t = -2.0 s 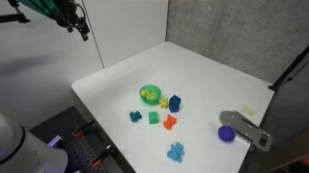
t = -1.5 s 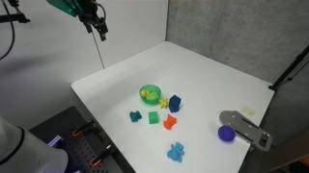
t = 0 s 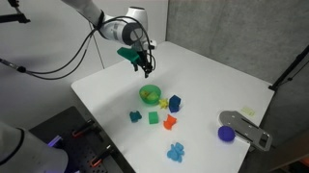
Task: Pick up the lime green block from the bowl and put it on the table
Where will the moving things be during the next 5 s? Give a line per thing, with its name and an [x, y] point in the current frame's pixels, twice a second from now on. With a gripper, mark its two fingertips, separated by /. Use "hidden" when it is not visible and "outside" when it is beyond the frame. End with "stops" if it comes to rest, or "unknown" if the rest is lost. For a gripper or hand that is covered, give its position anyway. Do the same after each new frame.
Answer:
lime green block: [152, 97] [152, 97] [152, 97] [152, 97] [152, 97] [152, 97] [152, 97] [152, 97] [153, 97] [152, 95] [151, 87]
gripper: [146, 78]/[137, 72] [147, 77]/[137, 72] [153, 86]/[143, 81] [156, 90]/[146, 86] [158, 95]/[149, 91] [158, 97]/[148, 94] [155, 99]/[146, 95] [154, 99]/[148, 97] [151, 96]/[150, 95] [151, 94]/[150, 93] [152, 85]/[151, 85]

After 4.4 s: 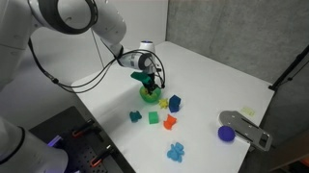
lime green block: [153, 96] [152, 90] [148, 78] [137, 76] [139, 85] [143, 82] stops
gripper: [151, 95]/[150, 94] [152, 87]/[151, 87] [147, 77]/[146, 77] [135, 74]/[134, 74] [135, 79]/[130, 77] [141, 81]/[132, 75] [143, 78]/[134, 72] [145, 75]/[136, 69] [138, 68]/[129, 61] [136, 66]/[126, 59] [136, 66]/[126, 59]

